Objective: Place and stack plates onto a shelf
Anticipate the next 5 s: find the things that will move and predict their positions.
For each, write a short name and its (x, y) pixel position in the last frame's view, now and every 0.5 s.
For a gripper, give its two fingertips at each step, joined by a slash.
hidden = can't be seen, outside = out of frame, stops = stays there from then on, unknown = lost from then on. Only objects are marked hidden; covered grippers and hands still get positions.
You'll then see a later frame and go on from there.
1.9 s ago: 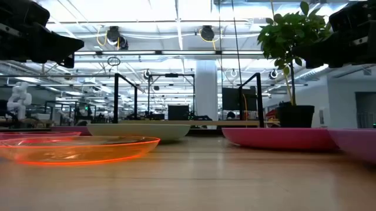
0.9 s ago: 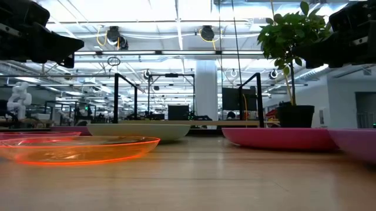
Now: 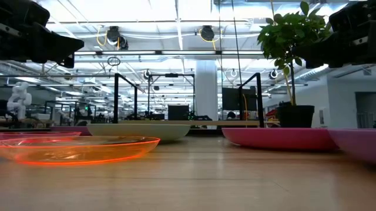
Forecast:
robot's left gripper: (82, 44)/(82, 44) (82, 44)/(82, 44) (82, 44)/(82, 44) (82, 43)/(82, 43) (82, 43)/(82, 43) (82, 43)/(82, 43) (82, 44)/(82, 44) (82, 33)/(82, 33) (97, 2)/(97, 2) (124, 1)/(124, 0) (138, 18)/(138, 18)
robot's right gripper: (292, 65)/(292, 65) (292, 65)/(292, 65) (292, 65)/(292, 65) (294, 54)/(294, 54) (288, 18)/(288, 18) outside outside (264, 4)/(264, 4) (263, 29)/(263, 29) (272, 46)/(272, 46) (318, 65)/(308, 69)

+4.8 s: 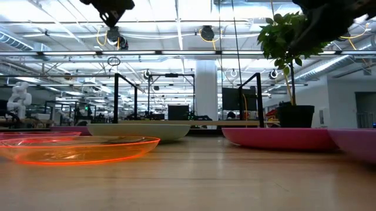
pink plate: (283, 138) (283, 138) (284, 138) (288, 136) (291, 134) (252, 43) (220, 5) (206, 15) (206, 50) (206, 86) (211, 95)
robot's left gripper: (134, 8)/(134, 8) (144, 16)/(144, 15) (147, 16)/(146, 16) (147, 17)/(147, 17) (147, 17)/(147, 16) (147, 16)/(147, 16) (147, 16)/(147, 16) (147, 16)/(147, 16) (152, 11)/(152, 11) stops
robot's right gripper: (294, 54)/(289, 57) (349, 93)/(334, 95) (370, 132)/(350, 130) (369, 146)/(356, 144) (348, 136)/(347, 136) (300, 50)/(300, 50) (244, 5)/(244, 5) (222, 24)/(222, 24) (214, 71)/(214, 71) (216, 89)/(216, 89) (220, 98)/(220, 98)

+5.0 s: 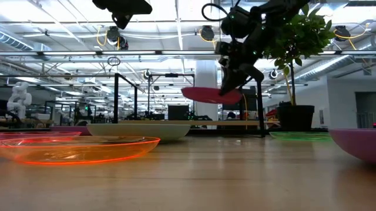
pink plate: (211, 95) (219, 106) (221, 110) (223, 110) (223, 114) stops
robot's left gripper: (152, 12)/(151, 11) (152, 11)/(152, 11) (152, 11)/(152, 11) (152, 11)/(152, 11) (152, 11)/(152, 11) (152, 11)/(152, 11) (136, 15)/(136, 15) outside (80, 20)/(76, 17) (81, 100)/(42, 93) (32, 143)/outside
robot's right gripper: (220, 98)/(220, 98) (227, 109)/(227, 109) (229, 112)/(229, 112) (230, 112)/(230, 112) (231, 113)/(230, 112) (232, 87)/(230, 86) (261, 72)/(259, 73) (287, 60)/(283, 62) (292, 53)/(287, 55) stops

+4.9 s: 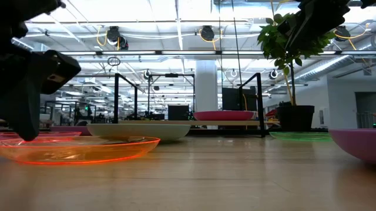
transparent orange plate: (77, 149) (77, 149) (77, 149) (77, 149) (79, 147) (90, 118) (123, 75) (163, 44) (167, 46) (167, 62) (161, 83)
robot's left gripper: (32, 138)/outside (35, 147)/outside (21, 159)/outside (22, 156)/outside (12, 161)/(10, 162) (16, 140)/(14, 141) (81, 39)/(80, 39) (144, 32)/(144, 32) (161, 28)/(161, 28) (167, 55)/(167, 56) (163, 80)/(163, 80)

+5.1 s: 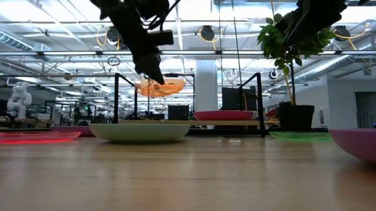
transparent orange plate: (160, 87) (156, 100) (156, 104) (156, 112) (157, 118) stops
robot's left gripper: (163, 84)/(163, 84) (159, 98)/(159, 98) (160, 101)/(160, 102) (161, 109)/(161, 109) (160, 116)/(160, 118) (160, 106)/(161, 109) (165, 70)/(166, 72) (155, 44)/(155, 43) (148, 38)/(147, 37) (145, 41)/(144, 40) (145, 42)/(143, 41)
robot's right gripper: (286, 49)/(282, 52) (285, 48)/(281, 50) (285, 48)/(281, 50) (285, 48)/(281, 50) (285, 48)/(281, 50) (285, 48)/(281, 50) (285, 48)/(281, 50) (270, 39)/(266, 42) (246, 38)/(242, 41) (222, 79)/(219, 79) (216, 105)/(214, 105)

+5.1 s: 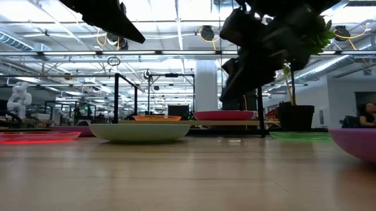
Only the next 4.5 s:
purple plate: (365, 144) (365, 144) (361, 144) (357, 129) (354, 100) (359, 135) (323, 88) (255, 15) (197, 30) (199, 63)
robot's left gripper: (145, 41)/(143, 40) (150, 33)/(150, 31) (152, 30)/(152, 28) (152, 30)/(152, 28) (152, 30)/(152, 28) (154, 29)/(153, 26) (157, 28)/(157, 25) (160, 24)/(160, 22) (165, 18)/(165, 16) (164, 24)/(164, 22)
robot's right gripper: (223, 107)/(220, 107) (284, 116)/(275, 117) (363, 141)/(342, 142) (349, 116)/(322, 117) (369, 155)/(349, 153) (339, 135)/(338, 135) (289, 81)/(289, 81) (232, 25)/(232, 25) (222, 35)/(222, 35) (217, 57)/(217, 57)

